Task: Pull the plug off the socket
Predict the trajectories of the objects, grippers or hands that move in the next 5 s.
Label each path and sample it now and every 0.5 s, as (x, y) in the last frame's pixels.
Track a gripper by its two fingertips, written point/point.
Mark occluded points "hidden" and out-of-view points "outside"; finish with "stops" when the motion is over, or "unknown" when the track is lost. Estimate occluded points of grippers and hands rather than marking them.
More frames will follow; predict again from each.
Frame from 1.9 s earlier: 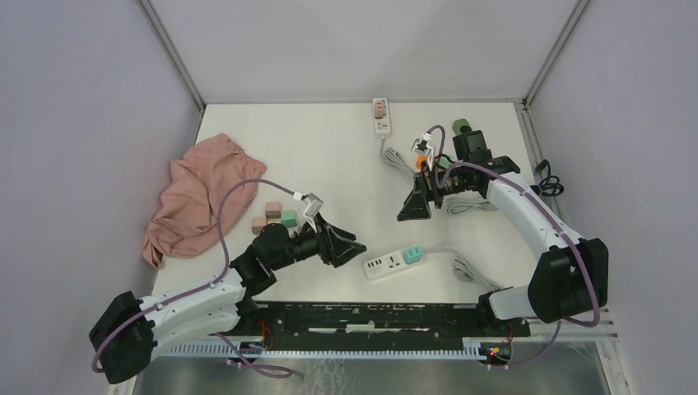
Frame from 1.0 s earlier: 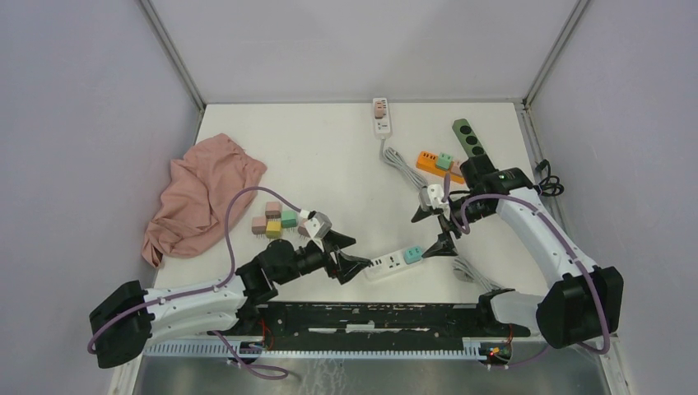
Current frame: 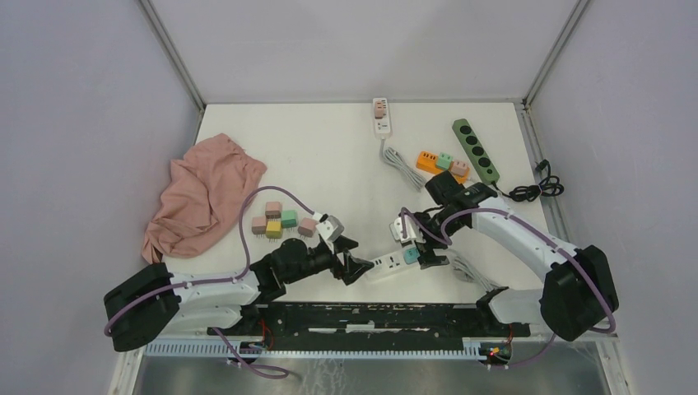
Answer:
robot's left gripper: (359, 244)/(373, 263) (360, 243)/(374, 263) (363, 246)/(376, 268) (368, 255)/(382, 279) (370, 252)/(385, 276) (369, 250)/(388, 274) (370, 250)/(389, 275) (371, 252)/(389, 276) (371, 252)/(389, 276) (374, 258)/(388, 278) (379, 262)/(388, 277)
robot's right gripper: (420, 268)/(407, 238) (415, 264)/(407, 249) stops

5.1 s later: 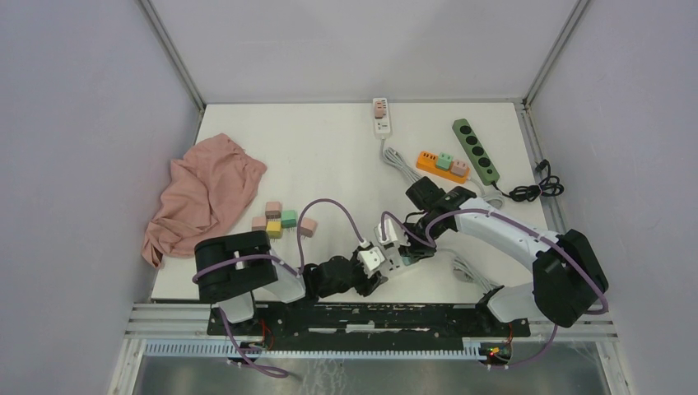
teal cube plug: (411, 255) (410, 254) (409, 253) (408, 252) (407, 252) (405, 249) (403, 239) (399, 229) (395, 222) stops
robot's left gripper: (379, 262)/(388, 277) (379, 261)/(388, 276) (379, 260)/(388, 275) (380, 261)/(389, 276) (380, 261)/(389, 276) (380, 261)/(388, 276) (378, 249)/(392, 271) (372, 241)/(389, 265) (368, 232)/(387, 255) (363, 226)/(385, 245) (365, 223)/(389, 239)
robot's right gripper: (409, 261)/(405, 252) (410, 259)/(406, 251) (407, 257)/(405, 248) (403, 259)/(400, 250) (406, 259)/(403, 250) (404, 253)/(401, 244) (400, 242)/(399, 234) (394, 227)/(395, 221) (391, 218)/(392, 214) (390, 214)/(391, 211) (389, 212)/(391, 210)

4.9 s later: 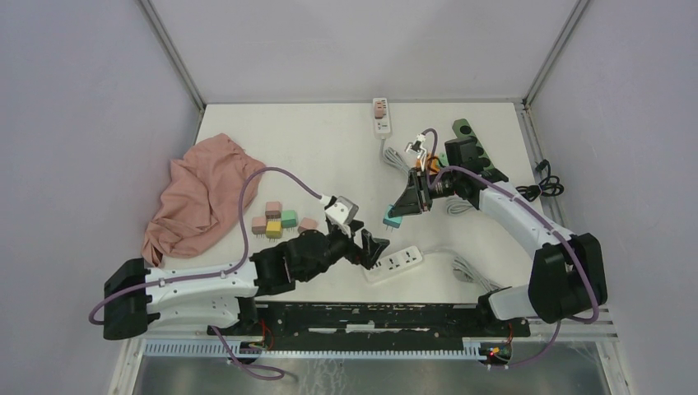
robot's left gripper: (365, 223)/(388, 240) (368, 222)/(394, 234) (377, 218)/(404, 229) (387, 214)/(398, 218) (380, 219)/(391, 223) (357, 224)/(368, 229) (326, 222)/(337, 222) (313, 223)/(323, 222) (309, 223)/(319, 222) (307, 222)/(318, 220) (296, 220)/(307, 217)

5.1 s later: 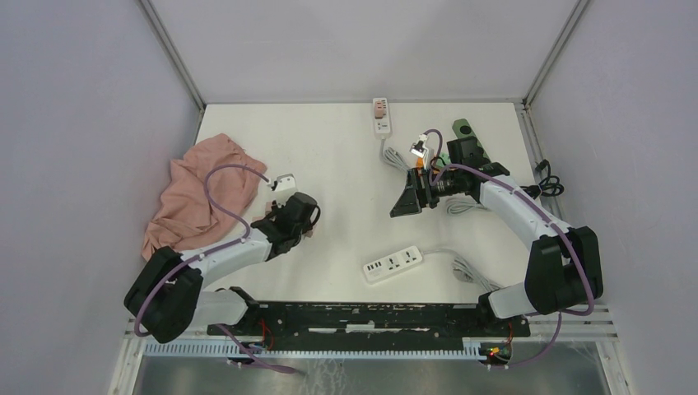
white power strip: (393, 263) (393, 263) (393, 263) (393, 263) (393, 263) (393, 263) (393, 263) (393, 263) (391, 259) (374, 243) (336, 214)
robot's left gripper: (294, 220)/(304, 217) (287, 217)/(313, 210) (319, 213)/(341, 214) (367, 244)/(383, 260) (370, 251)/(389, 272) (378, 257)/(396, 279) (378, 257)/(396, 280) (378, 257)/(395, 280) (380, 257)/(391, 270) (365, 244)/(377, 256) (328, 210)/(343, 217)
robot's right gripper: (391, 213)/(402, 208) (393, 213)/(405, 206) (405, 219)/(411, 196) (422, 228)/(422, 200) (430, 219)/(434, 191) (432, 214)/(437, 187) stops

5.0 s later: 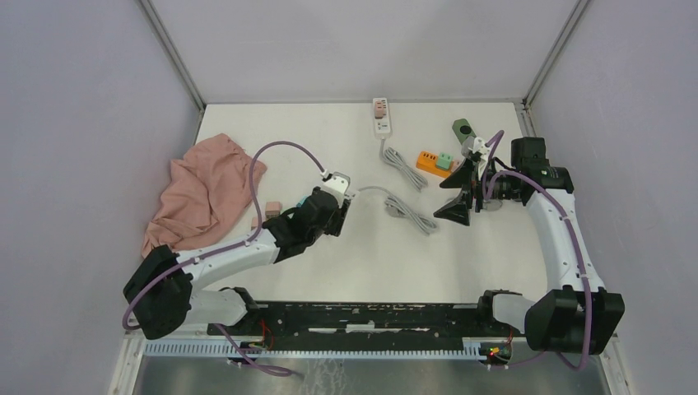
white power strip: (334, 212) (311, 195) (292, 179) (287, 173) stops
robot's left gripper: (327, 209)/(342, 216) (303, 189)/(318, 192) (282, 181)/(298, 181) (280, 170)/(295, 167) (277, 172)/(297, 167) (290, 176)/(309, 171) (309, 168)/(324, 168) (288, 169)/(313, 178) (273, 185)/(301, 191) stops
robot's right gripper: (434, 212)/(440, 185) (434, 212)/(440, 185) (434, 212)/(440, 185) (434, 213)/(440, 186) (434, 213)/(440, 186) (435, 212)/(440, 185) (435, 214)/(440, 186) (437, 219)/(441, 187) (412, 184)/(422, 155) (395, 178)/(416, 161) (401, 180)/(417, 169)

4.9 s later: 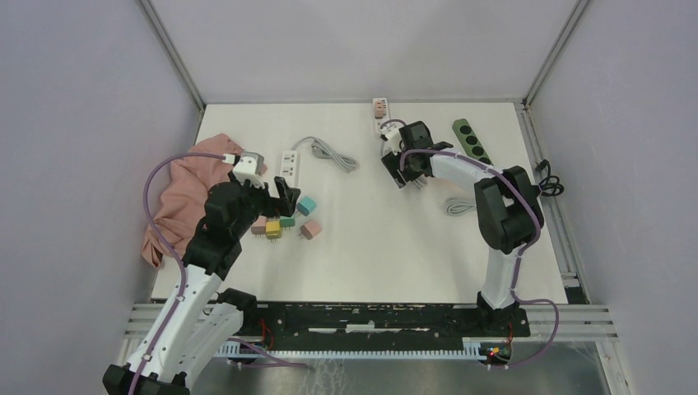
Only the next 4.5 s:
white power strip with pink plugs: (381, 117) (381, 117) (375, 135) (365, 172) (369, 202) (370, 219) stops
robot's right gripper: (399, 181)/(416, 168) (410, 177)/(415, 173) (408, 186)/(412, 182) (414, 214)/(415, 210) (432, 239)/(431, 233) (449, 246)/(448, 241) (457, 252)/(455, 236) (452, 240)/(454, 210) (420, 184)/(430, 157) (397, 180)/(412, 162)

